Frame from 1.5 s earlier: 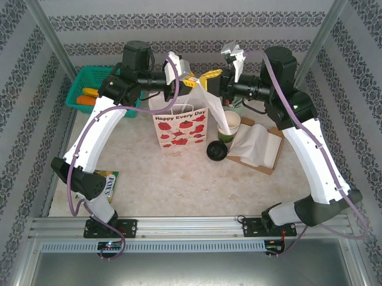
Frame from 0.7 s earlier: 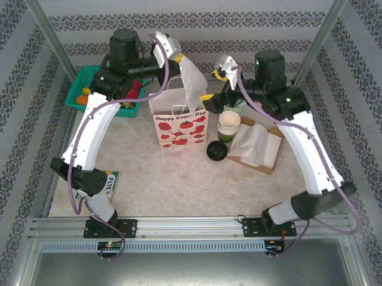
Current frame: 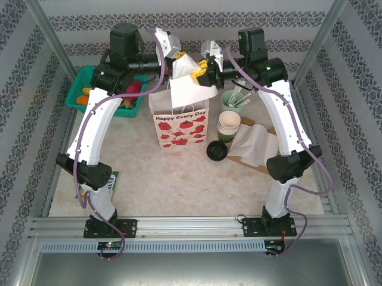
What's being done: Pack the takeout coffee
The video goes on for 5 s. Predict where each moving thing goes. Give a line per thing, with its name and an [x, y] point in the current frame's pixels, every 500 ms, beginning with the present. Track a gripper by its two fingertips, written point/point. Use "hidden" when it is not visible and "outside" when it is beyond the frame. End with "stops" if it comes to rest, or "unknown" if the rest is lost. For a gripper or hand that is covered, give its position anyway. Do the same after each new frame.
white paper napkin: [190, 84] [184, 86] [178, 87] [172, 89] [172, 91] [171, 89] [169, 96] [169, 104] [171, 108] [174, 110] [178, 111]
robot's left gripper: [191, 62]/[191, 62] [162, 38]/[182, 57] [123, 59]/[149, 66] [126, 79]/[150, 81] [127, 83]/[150, 84] [129, 87]/[152, 87] [131, 90]/[153, 90] [133, 91]/[155, 91] [132, 93]/[154, 95] [148, 92]/[162, 103] [162, 109]/[163, 110]
robot's right gripper: [192, 77]/[192, 73] [193, 63]/[193, 63] [188, 67]/[189, 66] [172, 85]/[173, 84] [170, 93]/[170, 92] [173, 88]/[173, 88] [170, 99]/[171, 99] [171, 110]/[174, 107] [171, 108]/[178, 100] [177, 95]/[188, 84] [184, 96]/[194, 92]

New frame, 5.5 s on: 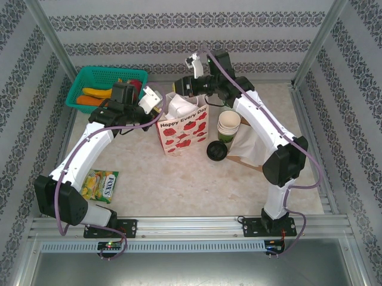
cardboard tray of napkins: [255, 145] [255, 145] [255, 145] [255, 145] [255, 145] [255, 145] [255, 143] [255, 138] [255, 136] stops
green cup of wrapped straws: [233, 103] [233, 103] [233, 103] [233, 103] [233, 103] [233, 103] [231, 102] [227, 101] [225, 100] stops
robot's left gripper: [161, 114]/[161, 114] [157, 115]/[157, 115] [160, 111]/[160, 111] [162, 113]/[164, 116] [150, 97]/[166, 109] [138, 114]/[156, 112] [148, 111]/[162, 110] [152, 108]/[169, 106] [110, 111]/[134, 108] [95, 140]/[116, 134] [109, 136]/[129, 134]
robot's right gripper: [173, 88]/[177, 87] [182, 85]/[193, 84] [191, 88]/[205, 85] [195, 90]/[210, 86] [211, 91]/[234, 88] [259, 119]/[281, 128] [273, 149]/[286, 157] [275, 126]/[279, 127] [275, 115]/[289, 120] [263, 133]/[282, 141] [246, 130]/[266, 130]

